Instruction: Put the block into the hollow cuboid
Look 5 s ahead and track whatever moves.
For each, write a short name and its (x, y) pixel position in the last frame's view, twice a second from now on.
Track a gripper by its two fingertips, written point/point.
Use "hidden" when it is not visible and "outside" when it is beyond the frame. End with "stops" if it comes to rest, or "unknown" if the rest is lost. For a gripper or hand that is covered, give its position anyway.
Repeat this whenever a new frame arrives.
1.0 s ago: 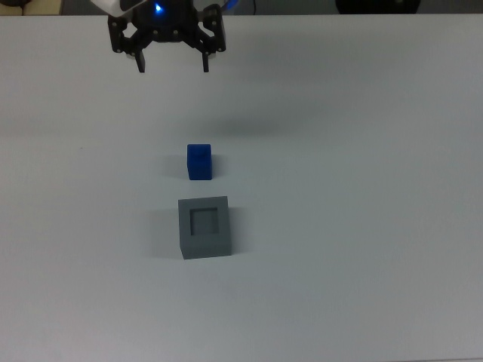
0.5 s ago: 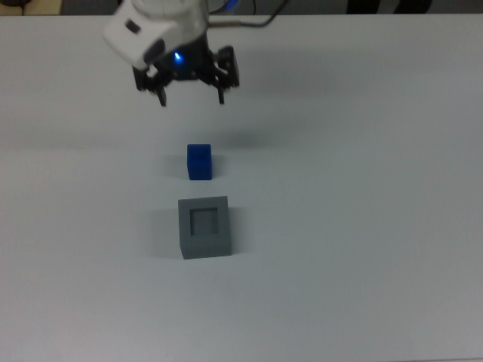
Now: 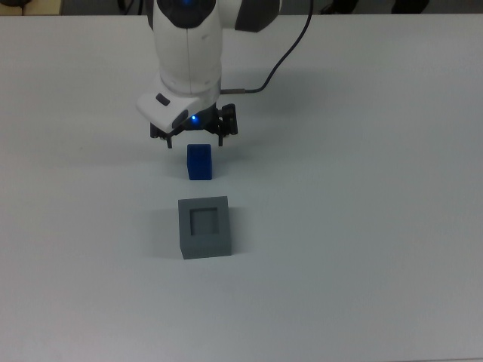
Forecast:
blue block: (199, 162) (199, 162) (198, 164) (197, 155) (195, 194) (198, 212) (201, 216) (203, 216) (208, 214) (207, 208) (207, 208)
gray hollow cuboid: (205, 228) (205, 228) (205, 228) (205, 228) (205, 228) (205, 228) (205, 228) (205, 227) (208, 224) (208, 217) (208, 217)
gripper: (167, 148)/(213, 146) (170, 158)/(214, 157) (181, 161)/(204, 160) (176, 150)/(204, 149) (173, 184)/(202, 183) (176, 206)/(204, 205) (179, 211)/(207, 210) (184, 211)/(212, 210) (186, 208)/(213, 207) (183, 195)/(214, 194) (168, 166)/(221, 168)

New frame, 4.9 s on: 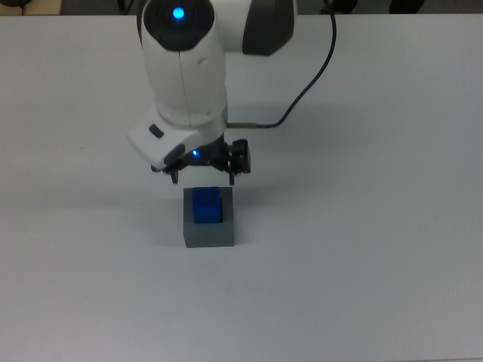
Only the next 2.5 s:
gripper: (171, 182)/(223, 183) (158, 94)/(216, 96) (158, 73)/(215, 75) stops

